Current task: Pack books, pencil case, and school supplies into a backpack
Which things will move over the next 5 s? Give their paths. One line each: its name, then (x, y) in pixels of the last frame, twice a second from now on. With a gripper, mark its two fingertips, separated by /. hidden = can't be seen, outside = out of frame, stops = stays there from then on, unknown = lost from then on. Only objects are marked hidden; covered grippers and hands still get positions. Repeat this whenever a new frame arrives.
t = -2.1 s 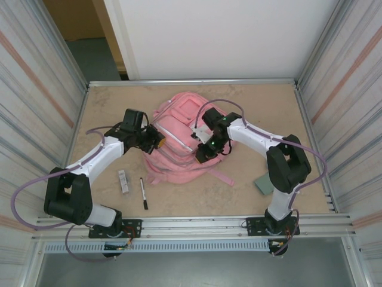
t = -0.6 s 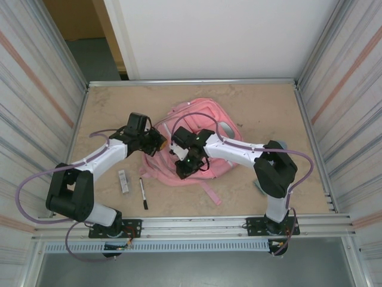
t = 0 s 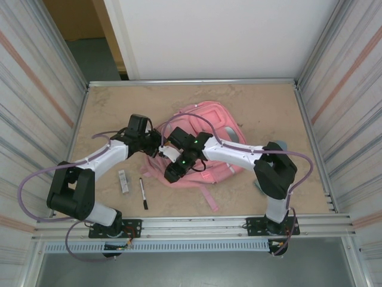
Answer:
robot's left gripper: (168, 143)/(169, 143) (162, 146)/(169, 139) (162, 168)/(168, 164) (163, 171)/(167, 168) (164, 159)/(170, 157) (176, 157)/(179, 158) (174, 160)/(179, 162) (174, 163)/(179, 165) (174, 170)/(179, 172) (172, 173)/(177, 174) (170, 173)/(176, 174)
robot's right gripper: (168, 180)/(172, 176) (189, 179)/(190, 170) (189, 175)/(189, 168) (194, 174)/(194, 170) (195, 164)/(195, 164) (197, 162)/(197, 162) (197, 162)/(197, 162) (197, 162)/(197, 162) (199, 170)/(199, 162) (192, 170)/(192, 160) (187, 164)/(187, 163)

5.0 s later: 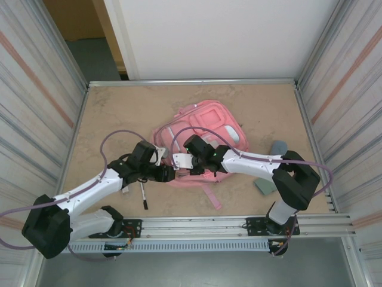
robot's left gripper: (170, 173)/(176, 174) (172, 165)/(179, 167) (176, 170)/(182, 173) (181, 170)/(184, 172) (182, 171)/(185, 172) (180, 169)/(180, 169) (163, 157)/(164, 157) (178, 170)/(178, 170) (196, 173)/(196, 173) (212, 168)/(212, 168) (211, 170)/(211, 171)
robot's right gripper: (187, 165)/(187, 163) (189, 158)/(189, 156) (191, 158)/(191, 157) (191, 156)/(191, 155) (192, 155)/(192, 154) (193, 155)/(193, 153) (196, 157)/(196, 156) (190, 151)/(188, 147) (205, 133)/(221, 119) (220, 154)/(229, 167) (206, 160)/(210, 167)

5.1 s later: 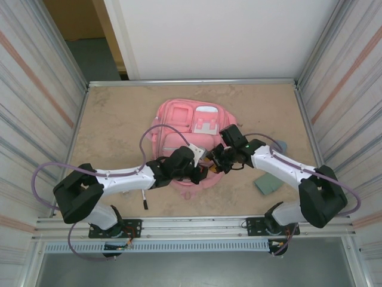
pink backpack: (194, 143) (194, 144) (194, 140) (202, 140) (201, 141) (197, 138) (194, 138) (191, 138) (189, 138) stops
robot's left gripper: (209, 171)/(210, 172) (198, 164)/(198, 164) (184, 166)/(184, 166) (212, 166)/(212, 166) (210, 168)/(210, 168) (158, 150)/(158, 150) (192, 161)/(199, 163) (194, 171)/(202, 171) (193, 170)/(195, 169) (181, 166)/(181, 166) (174, 167)/(180, 167)
robot's right gripper: (205, 161)/(209, 168) (211, 157)/(211, 157) (216, 145)/(224, 154) (220, 156)/(228, 168) (214, 162)/(215, 162) (213, 154)/(214, 155) (208, 154)/(209, 154) (203, 155)/(204, 156) stops

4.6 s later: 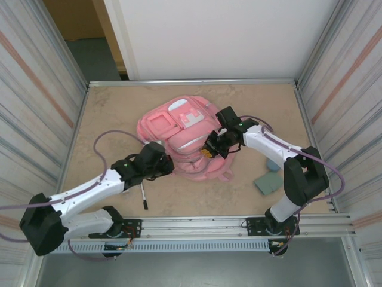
robot's left gripper: (173, 165)/(174, 165) (177, 167)/(184, 167) (186, 171)/(197, 169) (192, 169)/(199, 168) (194, 169)/(195, 169) (186, 162)/(187, 162) (167, 153)/(168, 153) (157, 145)/(157, 145) (141, 136)/(149, 135) (158, 151)/(168, 147) (170, 148)/(179, 144)
robot's right gripper: (202, 154)/(203, 154) (203, 154)/(203, 154) (201, 155)/(202, 155) (201, 155)/(202, 155) (201, 155)/(202, 155) (201, 151)/(202, 152) (205, 151)/(206, 151) (200, 147)/(201, 148) (201, 151)/(210, 158) (217, 138)/(227, 144) (211, 133)/(218, 137)

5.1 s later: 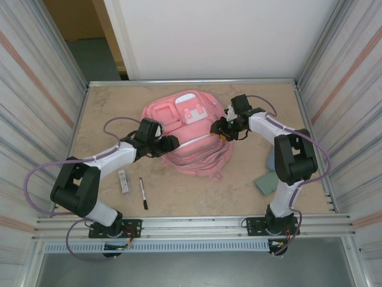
blue oblong case: (276, 156) (276, 156) (276, 156) (276, 156) (276, 156) (274, 153) (271, 147) (263, 141) (247, 136) (227, 131) (207, 126)
robot's left gripper: (170, 148)/(179, 144) (165, 127)/(173, 123) (161, 130)/(169, 125) (144, 152)/(154, 149) (153, 159)/(163, 157) (161, 153)/(172, 153) (183, 145)/(189, 157) (187, 142)/(192, 153) (196, 132)/(196, 132) (196, 112)/(196, 112) (196, 112)/(196, 112)
robot's right gripper: (211, 133)/(217, 137) (208, 118)/(213, 123) (210, 121)/(217, 127) (253, 147)/(265, 156) (270, 164)/(284, 177) (267, 154)/(281, 164) (262, 153)/(273, 160) (255, 142)/(265, 150) (239, 135)/(247, 143) (212, 136)/(220, 145) (192, 123)/(200, 133)

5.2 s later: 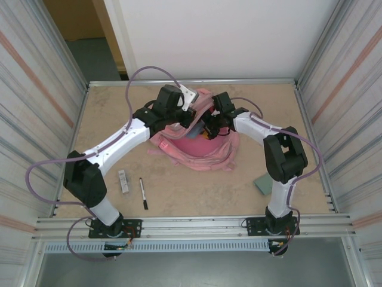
pink backpack: (195, 130) (194, 130) (191, 130) (189, 129) (189, 129) (190, 130) (190, 130) (181, 127) stops
green wallet: (269, 182) (269, 182) (269, 182) (269, 182) (269, 182) (269, 182) (269, 182) (269, 182) (263, 177) (259, 174) (260, 175)
robot's left gripper: (195, 111)/(195, 111) (195, 113)/(195, 113) (192, 113)/(192, 113) (190, 109)/(190, 109) (190, 108)/(191, 108) (188, 110)/(188, 110) (187, 113)/(187, 113) (192, 129)/(192, 130) (198, 143)/(206, 152) (209, 171)/(217, 180) (234, 177)/(243, 183)
robot's right gripper: (192, 122)/(200, 133) (195, 131)/(202, 139) (188, 125)/(191, 129) (175, 127)/(176, 128) (173, 123)/(174, 124) (181, 119)/(184, 124) (207, 129)/(214, 134) (261, 162)/(274, 175) (257, 177)/(268, 188) (239, 169)/(252, 177) (260, 165)/(269, 173)

